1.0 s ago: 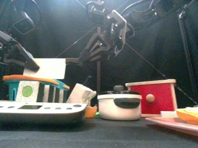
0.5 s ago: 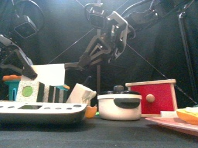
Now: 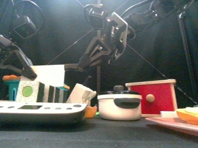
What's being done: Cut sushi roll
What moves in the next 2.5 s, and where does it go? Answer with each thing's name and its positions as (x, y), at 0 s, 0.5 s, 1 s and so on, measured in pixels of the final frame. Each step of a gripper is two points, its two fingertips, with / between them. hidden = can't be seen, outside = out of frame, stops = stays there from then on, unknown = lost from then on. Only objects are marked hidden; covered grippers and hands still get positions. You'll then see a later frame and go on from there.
white cleaver with black handle: (46, 75) (45, 83) (44, 91) (42, 89) (48, 75) (50, 54)
left gripper: (35, 78)/(34, 77) (32, 85)/(33, 84) (29, 92)/(32, 91) (28, 91)/(31, 89) (38, 79)/(37, 78) (45, 53)/(42, 54)
right gripper: (79, 68)/(78, 70) (79, 77)/(78, 78) (79, 86)/(78, 87) (76, 84)/(76, 86) (79, 68)/(78, 70) (77, 53)/(77, 55)

